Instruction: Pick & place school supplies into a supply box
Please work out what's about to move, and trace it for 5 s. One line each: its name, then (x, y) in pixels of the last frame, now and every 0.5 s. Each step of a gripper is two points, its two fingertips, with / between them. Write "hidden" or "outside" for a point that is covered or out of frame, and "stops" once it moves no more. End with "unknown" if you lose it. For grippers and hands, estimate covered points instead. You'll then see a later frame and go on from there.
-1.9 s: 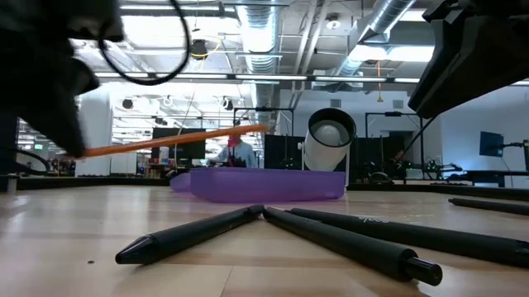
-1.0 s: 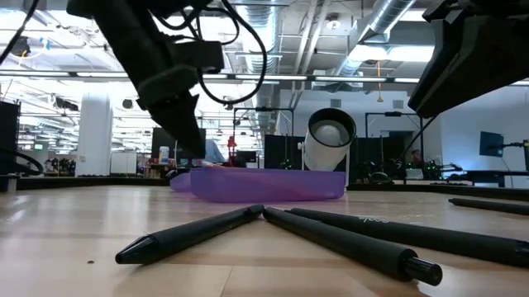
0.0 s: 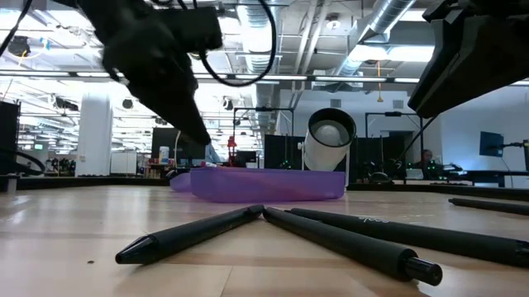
black pen: (493, 206) (493, 206) (493, 206) (493, 206) (495, 206) (492, 206) (480, 206) (475, 206) stops
robot's left gripper: (208, 143)/(208, 143) (169, 98)/(169, 98) (157, 73)/(157, 73) (139, 64)/(139, 64) (152, 61)/(152, 61) (169, 68)/(169, 68) (176, 79)/(176, 79) stops
robot's right gripper: (420, 115)/(412, 109) (408, 125)/(404, 119) (435, 148)/(437, 144) (477, 193)/(484, 184) (480, 209)/(489, 194) (481, 213)/(489, 208) (464, 207)/(467, 205) (420, 198)/(421, 198) (414, 190)/(415, 190) (417, 189)/(419, 188) (420, 193)/(422, 192)

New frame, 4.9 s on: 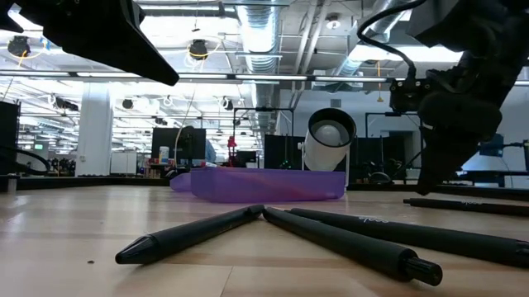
black pen: (471, 206) (472, 206) (457, 203) (443, 200) (433, 205) (426, 209) (425, 210) (434, 209) (433, 209) (409, 190) (368, 160)
robot's right gripper: (419, 193)/(421, 192) (428, 218)/(429, 214) (428, 215)/(429, 213) (386, 197)/(386, 197) (363, 177)/(363, 177) (403, 190)/(396, 190) (408, 225)/(399, 220) (429, 229)/(425, 227) (424, 226)/(423, 225) (401, 198)/(401, 198) (356, 158)/(356, 158)

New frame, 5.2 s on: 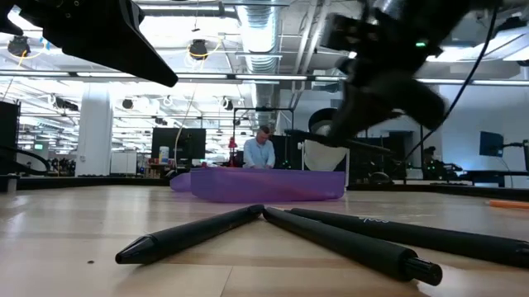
black pen: (341, 142) (305, 139) (288, 134) hidden hidden hidden hidden hidden hidden hidden hidden
black pen: (189, 235) (189, 235) (189, 235) (189, 235) (189, 235) (189, 235) (189, 235) (189, 234) (137, 225) (73, 213) (61, 208)
robot's left gripper: (176, 81)/(176, 81) (169, 90)/(169, 90) (169, 90)/(169, 90) (169, 90)/(169, 90) (167, 76)/(167, 76) (204, 43)/(197, 32) (251, 124)/(250, 103) (263, 200)/(252, 224) (208, 223)/(188, 249) (106, 201)/(53, 223) (75, 182)/(24, 202)
robot's right gripper: (328, 142)/(327, 142) (292, 137)/(292, 137) (277, 132)/(277, 131) (276, 132)/(277, 129) (292, 124)/(290, 117) (352, 120)/(349, 112) (409, 106)/(407, 99) (422, 101)/(419, 94) stops

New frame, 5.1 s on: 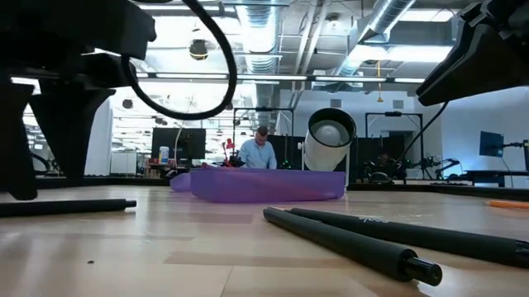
black pen: (60, 207) (60, 207) (60, 207) (60, 207) (60, 207) (61, 208) (61, 211) (67, 211) (89, 206) (117, 197) (184, 160)
robot's left gripper: (74, 179)/(27, 198) (64, 181)/(32, 199) (42, 175)/(16, 190) (22, 211)/outside (36, 210)/(5, 228) (38, 232)/(5, 250) (28, 241)/(14, 248) (41, 237)/(32, 241) (55, 236)/(50, 238) (130, 198)/(130, 199) (194, 155)/(194, 156)
robot's right gripper: (421, 102)/(419, 95) (421, 101)/(418, 95) (423, 108)/(420, 101) (424, 116)/(421, 109) stops

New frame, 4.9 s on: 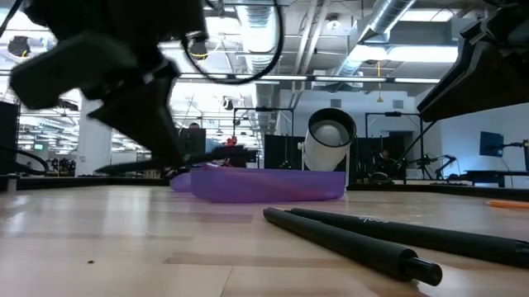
black pen: (176, 162) (239, 146) (252, 155) hidden hidden hidden hidden hidden hidden hidden hidden
black pen: (354, 245) (354, 245) (354, 245) (354, 245) (354, 245) (354, 245) (354, 245) (354, 245) (332, 241) (317, 240) (317, 241)
black pen with white logo: (415, 235) (415, 235) (415, 235) (415, 235) (415, 235) (415, 235) (415, 235) (415, 235) (409, 234) (403, 234) (401, 234)
robot's left gripper: (182, 163)/(182, 164) (242, 147)/(242, 147) (259, 155)/(259, 156) (256, 154)/(261, 159) (241, 150)/(240, 157) (201, 107)/(195, 116) (170, 110)/(165, 120) (164, 109)/(160, 119) stops
robot's right gripper: (423, 118)/(420, 111) (423, 118)/(420, 111) (422, 118)/(420, 111) (425, 121)/(422, 114) (435, 144)/(429, 140) (379, 211)/(370, 206) (363, 198)/(360, 198) (364, 207)/(360, 209) (357, 230)/(353, 232) (375, 244)/(371, 239) (390, 243)/(386, 236)

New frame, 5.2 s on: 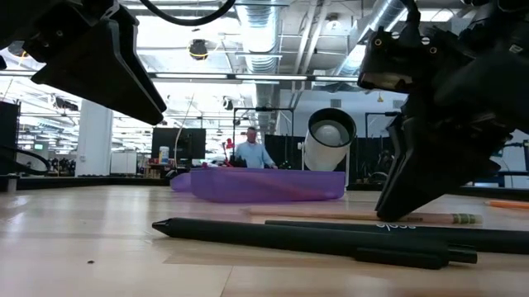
natural wood pencil: (362, 215) (404, 214) (441, 213) (450, 212) (451, 196) (433, 171) (373, 145) (307, 144) hidden hidden hidden
robot's left gripper: (164, 110)/(160, 120) (162, 110)/(158, 121) (163, 110)/(158, 121) (164, 109)/(160, 120) (167, 106)/(164, 116) (155, 106)/(152, 116) (125, 103)/(122, 113) (114, 100)/(109, 109) (111, 99)/(106, 109) (111, 99)/(106, 109) (150, 82)/(134, 90)
robot's right gripper: (390, 240)/(389, 238) (428, 242)/(428, 241) (524, 238)/(521, 235) (497, 227)/(497, 227) (506, 201)/(506, 201) (462, 173)/(462, 173) (391, 145)/(391, 145) (316, 146)/(316, 146) (296, 161)/(296, 160) (297, 160)/(295, 150) (333, 75)/(330, 70)

